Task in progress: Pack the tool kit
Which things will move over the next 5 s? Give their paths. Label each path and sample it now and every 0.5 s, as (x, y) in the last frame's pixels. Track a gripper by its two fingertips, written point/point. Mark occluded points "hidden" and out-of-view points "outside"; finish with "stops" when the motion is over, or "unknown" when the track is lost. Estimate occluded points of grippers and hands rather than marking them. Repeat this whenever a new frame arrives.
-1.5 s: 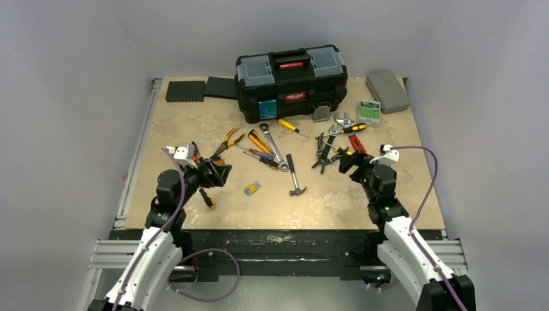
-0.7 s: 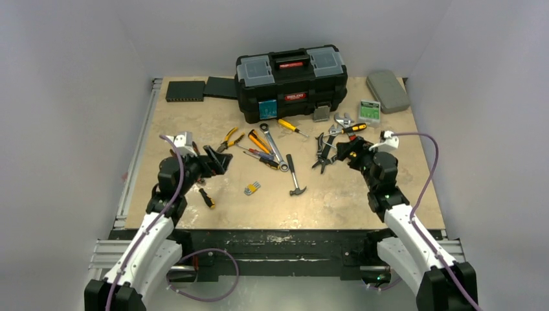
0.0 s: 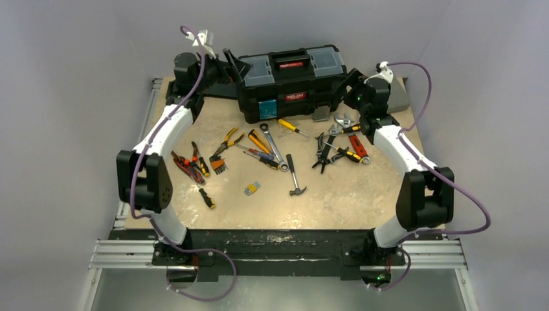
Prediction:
black toolbox: (291, 83) (291, 83) (291, 83) (289, 92) (286, 109) (273, 119) stops
long silver wrench: (274, 147) (274, 147) (274, 147) (278, 158) (290, 185) (292, 190) stops
small claw hammer: (294, 175) (294, 175) (294, 175) (295, 178) (301, 196) (303, 201) stops
yellow screwdriver: (292, 128) (292, 128) (292, 128) (293, 131) (303, 144) (302, 150) stops
orange utility knife: (260, 142) (260, 142) (260, 142) (258, 147) (253, 164) (246, 177) stops
black and yellow screwdriver: (262, 160) (262, 160) (262, 160) (262, 163) (257, 178) (252, 193) stops
blue and red screwdriver: (256, 152) (256, 152) (256, 152) (255, 155) (250, 169) (241, 183) stops
yellow long-nose pliers: (227, 143) (227, 143) (227, 143) (227, 143) (222, 147) (218, 149) stops
silver hex keys in yellow holder: (252, 188) (252, 188) (252, 188) (252, 188) (252, 188) (243, 194) stops
robot's left gripper: (232, 65)/(251, 65) (231, 45)/(246, 46) (243, 57)/(255, 55) (243, 73)/(250, 70) (244, 99)/(251, 98) (242, 108)/(254, 110) (236, 93)/(255, 97) (211, 130)/(234, 130) (213, 122)/(233, 120) (225, 122)/(241, 118) (232, 122)/(250, 120)
robot's right gripper: (334, 83)/(351, 94) (333, 73)/(348, 86) (338, 68)/(351, 80) (333, 67)/(346, 77) (325, 71)/(338, 79) (308, 76)/(323, 84) (323, 82)/(339, 90) (311, 142)/(324, 146) (290, 152)/(296, 157) (275, 154)/(280, 160) (281, 149)/(285, 156)

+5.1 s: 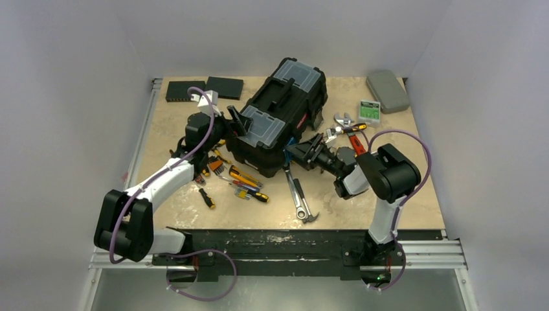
robot's left gripper: (235, 123)/(254, 121) (239, 134)/(259, 134) (241, 146)/(262, 149) (247, 152)/(268, 157) (226, 131)/(249, 131) (235, 125)/(256, 124) (242, 125)/(262, 123) (246, 121)/(262, 120) (245, 115)/(262, 117) (244, 111)/(260, 113) (245, 110)/(263, 112)
robot's right gripper: (286, 146)/(289, 154) (296, 135)/(299, 146) (295, 130)/(303, 141) (298, 128)/(311, 137) (302, 133)/(308, 142) (301, 137)/(302, 147) (299, 134)/(299, 145) (296, 134)/(296, 143) stops

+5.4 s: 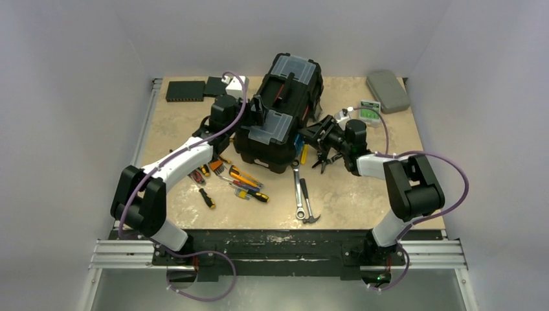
robot's left gripper: (250, 111)/(269, 114) (245, 118)/(266, 121) (227, 117)/(252, 117) (245, 105)/(265, 107) (270, 82)/(290, 91) (276, 97)/(281, 99) (272, 95)/(276, 95) (281, 101)/(285, 101) (275, 104)/(281, 102) (254, 76)/(273, 75) (251, 96)/(271, 94)
robot's right gripper: (299, 131)/(303, 139) (302, 131)/(308, 141) (322, 125)/(335, 132) (316, 142)/(329, 145) (315, 143)/(328, 146) (315, 145)/(328, 148) (311, 139)/(323, 144) (313, 116)/(324, 123) (309, 108)/(317, 117) (309, 110)/(317, 119) (310, 113)/(318, 122)

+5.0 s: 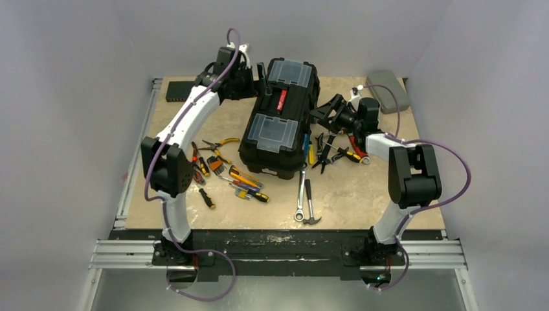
black toolbox: (280, 118) (277, 117) (272, 114) (270, 113) (269, 113) (269, 112) (268, 110) (269, 108) (270, 108) (272, 108) (277, 109)
robot's left gripper: (250, 95)/(271, 92) (260, 100)/(270, 99) (248, 98)/(257, 95) (246, 98)/(255, 95) (245, 98)/(254, 94) (247, 98)/(256, 95) (244, 97)/(253, 94) (242, 97)/(251, 94) (241, 96)/(251, 94) (246, 98)/(250, 98) (253, 98)/(256, 98)
robot's right gripper: (310, 112)/(318, 121) (312, 115)/(322, 123) (307, 134)/(314, 142) (290, 132)/(292, 139) (288, 128)/(290, 139) (285, 129)/(291, 141) (284, 126)/(292, 138) (285, 120)/(296, 132) (286, 119)/(299, 130) (290, 116)/(305, 125) (294, 115)/(309, 124)

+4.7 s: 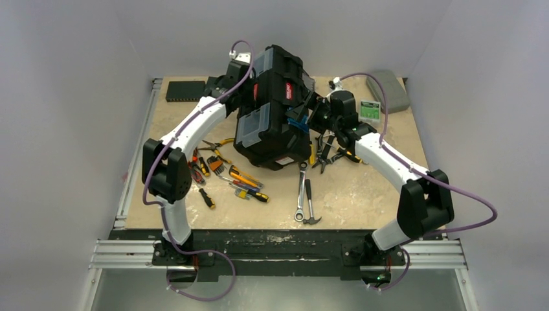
black toolbox: (274, 108) (280, 109) (286, 109) (288, 110) (289, 111) (288, 111) (287, 112) (281, 112) (274, 112) stops
robot's left gripper: (249, 99)/(252, 99) (261, 97)/(264, 97) (269, 95)/(272, 95) (282, 94)/(285, 94) (279, 93)/(281, 93) (279, 93)/(281, 93) (278, 93)/(280, 92) (274, 91)/(276, 91) (268, 90)/(270, 89) (266, 89)/(268, 89) (273, 95)/(275, 95)
robot's right gripper: (291, 115)/(307, 123) (301, 118)/(313, 127) (309, 121)/(318, 131) (318, 126)/(331, 134) (319, 126)/(330, 134) (318, 127)/(322, 136) (319, 133)/(316, 145) (309, 133)/(306, 145) (298, 134)/(297, 145) (294, 136)/(294, 146) (296, 139)/(298, 142)

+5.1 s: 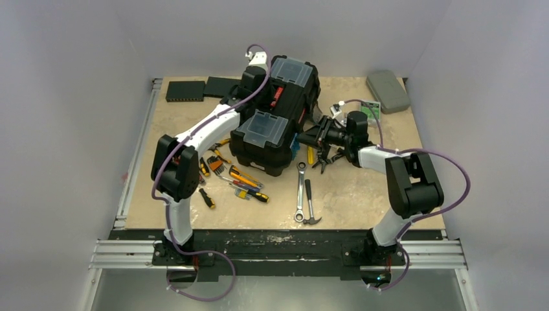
black toolbox: (275, 115) (275, 115) (275, 115) (275, 115) (275, 115) (274, 113) (272, 110) (271, 108) (272, 107) stops
robot's left gripper: (273, 95)/(275, 95) (269, 94)/(278, 94) (253, 103)/(277, 106) (229, 118)/(253, 117) (240, 122)/(261, 121) (242, 116)/(260, 117) (240, 112)/(257, 113) (239, 110)/(255, 110) (241, 110)/(255, 108) (238, 107)/(250, 105) (232, 104)/(247, 102)
robot's right gripper: (296, 137)/(298, 139) (295, 141)/(303, 150) (295, 145)/(300, 154) (296, 141)/(301, 147) (292, 142)/(297, 149) (290, 139)/(293, 148) (286, 135)/(290, 144) (284, 134)/(287, 144) (283, 132)/(283, 143) (281, 129)/(282, 140) (278, 123)/(283, 136)

